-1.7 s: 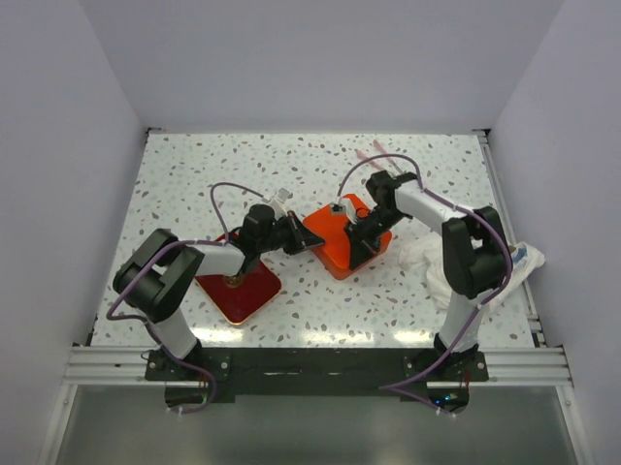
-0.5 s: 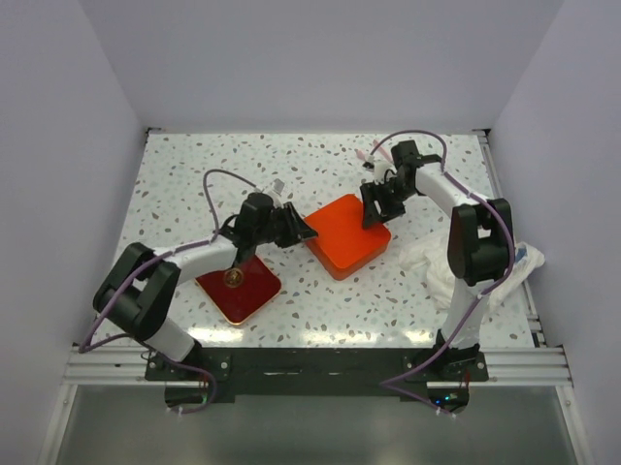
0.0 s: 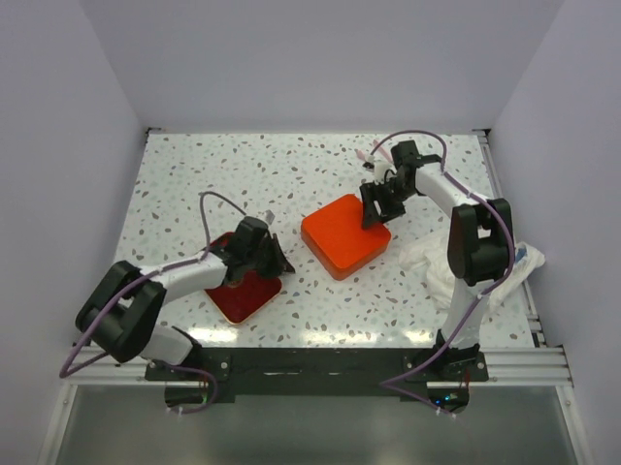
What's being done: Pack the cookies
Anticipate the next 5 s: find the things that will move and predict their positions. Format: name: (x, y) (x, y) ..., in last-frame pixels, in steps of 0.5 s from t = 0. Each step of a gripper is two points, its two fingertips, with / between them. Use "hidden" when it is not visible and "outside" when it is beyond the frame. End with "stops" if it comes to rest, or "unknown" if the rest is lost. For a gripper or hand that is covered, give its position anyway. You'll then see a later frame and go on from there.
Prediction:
robot's left gripper: (293, 269)/(293, 269) (328, 269)/(328, 269) (329, 268)/(329, 268) (328, 263)/(328, 263) (325, 253)/(325, 253) (317, 229)/(323, 225) (315, 227)/(321, 222) (319, 214)/(319, 214) (315, 226)/(315, 226) stops
robot's right gripper: (363, 227)/(378, 224) (362, 227)/(376, 223) (359, 225)/(374, 219) (358, 225)/(374, 216) (358, 222)/(375, 213) (355, 222)/(371, 213) (353, 222)/(370, 213) (353, 222)/(370, 213) (353, 221)/(370, 213) (362, 224)/(380, 213) (350, 235)/(350, 235)

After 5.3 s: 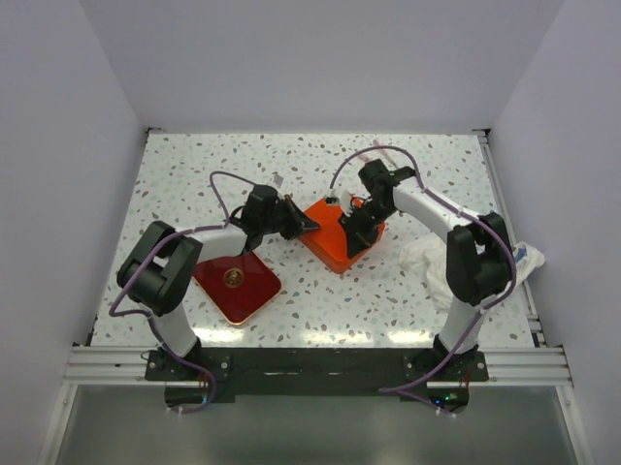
robot's left gripper: (317, 227)/(317, 227) (316, 227)/(317, 227) (307, 208)/(308, 207) (303, 253)/(303, 253) (319, 240)/(319, 240) (320, 238)/(320, 238) (316, 241)/(316, 241) (317, 246)/(317, 246) (321, 244)/(321, 244) (321, 242)/(322, 242) (324, 239)/(325, 238)
robot's right gripper: (348, 257)/(348, 257) (348, 252)/(349, 251) (369, 212)/(377, 209) (371, 212)/(380, 209) (372, 210)/(383, 208) (373, 213)/(385, 210) (373, 213)/(385, 210) (373, 213)/(385, 210) (373, 211)/(386, 209) (376, 210)/(389, 208) (392, 208)/(405, 208)

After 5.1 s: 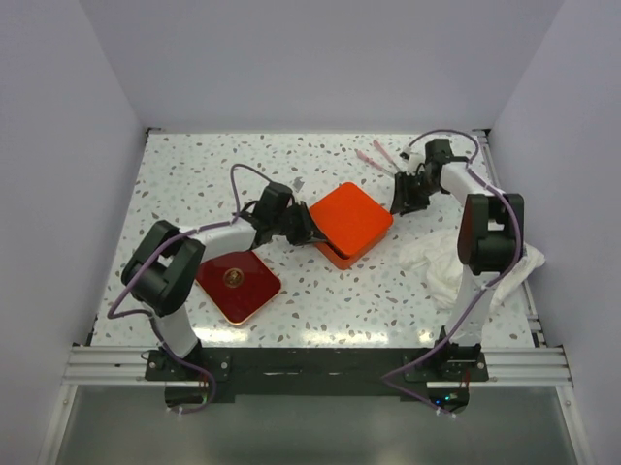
orange square lid: (351, 218) (352, 216) (351, 216) (351, 216) (348, 219) (344, 218) (343, 217) (343, 216) (341, 212) (336, 208) (337, 218)
robot's left gripper: (324, 239)/(325, 238) (326, 237)/(328, 236) (316, 239)/(325, 234) (317, 240)/(327, 234) (310, 245)/(321, 238) (308, 253)/(318, 247) (309, 247)/(319, 242) (311, 246)/(321, 241) (310, 243)/(320, 238) (295, 218)/(305, 212) (272, 228)/(283, 221)
robot's right gripper: (391, 213)/(400, 213) (389, 222)/(399, 223) (395, 197)/(409, 198) (374, 200)/(384, 204) (371, 210)/(375, 213) (372, 209)/(374, 211) (370, 206)/(372, 208) (370, 208)/(372, 211) (367, 206)/(367, 207) (364, 200)/(364, 202) (363, 209)/(364, 211)

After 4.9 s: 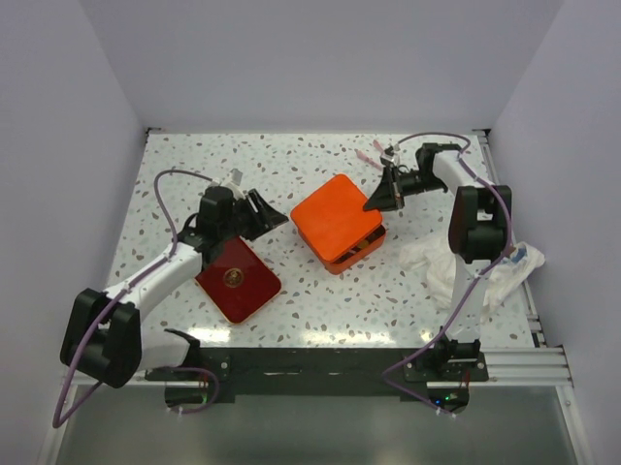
orange square lid: (337, 217) (337, 220) (340, 220) (342, 220) (343, 221) (345, 221) stops
robot's left gripper: (274, 224)/(286, 218) (271, 233)/(282, 226) (271, 232)/(283, 226) (271, 233)/(283, 226) (272, 232)/(283, 226) (272, 233)/(283, 226) (287, 242)/(293, 239) (311, 241)/(315, 239) stops
robot's right gripper: (363, 208)/(364, 210) (363, 213)/(364, 214) (367, 210)/(367, 211) (367, 212)/(368, 213) (371, 211)/(372, 212) (372, 212)/(372, 214) stops

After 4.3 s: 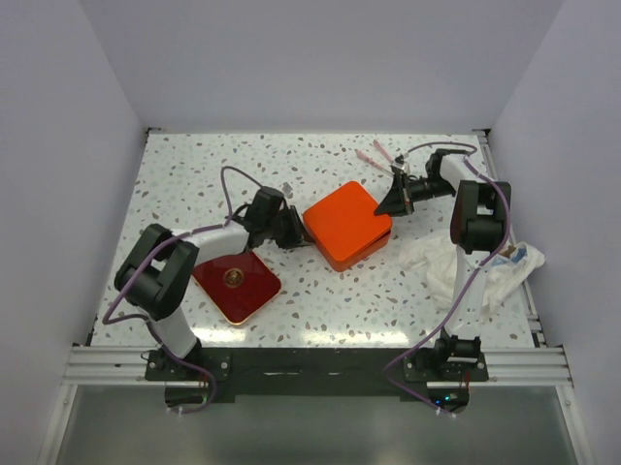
robot's left gripper: (310, 242)/(313, 241) (313, 239)/(315, 238) (314, 238)/(316, 237) (315, 238)/(317, 237) (316, 236)/(318, 235) (317, 235)/(319, 234) (317, 235)/(319, 234) (317, 235)/(319, 234) (317, 235)/(319, 234) (316, 236)/(318, 235) (300, 225)/(303, 225)
robot's right gripper: (375, 213)/(376, 214) (376, 213)/(377, 214) (377, 212)/(378, 215) (378, 211)/(379, 215) (380, 211)/(383, 216) (382, 210)/(385, 215) (383, 211)/(386, 216) (387, 214)/(391, 218) (392, 218)/(397, 223) (394, 215)/(398, 219) (399, 210)/(403, 212)

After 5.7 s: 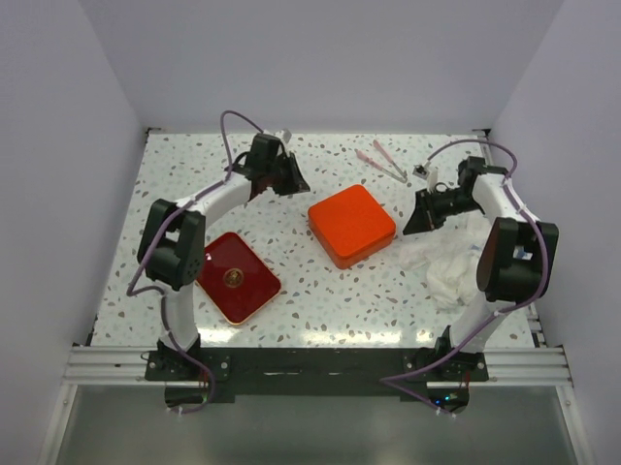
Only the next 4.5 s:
robot's left gripper: (304, 189)/(308, 188) (312, 188)/(315, 187) (321, 193)/(324, 193) (323, 196)/(326, 195) (325, 195)/(328, 195) (322, 196)/(326, 196) (303, 184)/(307, 183) (328, 201)/(331, 200) (335, 219)/(337, 219) (336, 219)/(338, 219)
robot's right gripper: (402, 232)/(403, 232) (389, 266)/(390, 264) (371, 260)/(371, 258) (367, 259)/(367, 256) (367, 258)/(367, 255) (369, 262)/(369, 258) (377, 244)/(378, 240) (359, 228)/(361, 227) (368, 226)/(369, 227) (374, 228)/(374, 229)

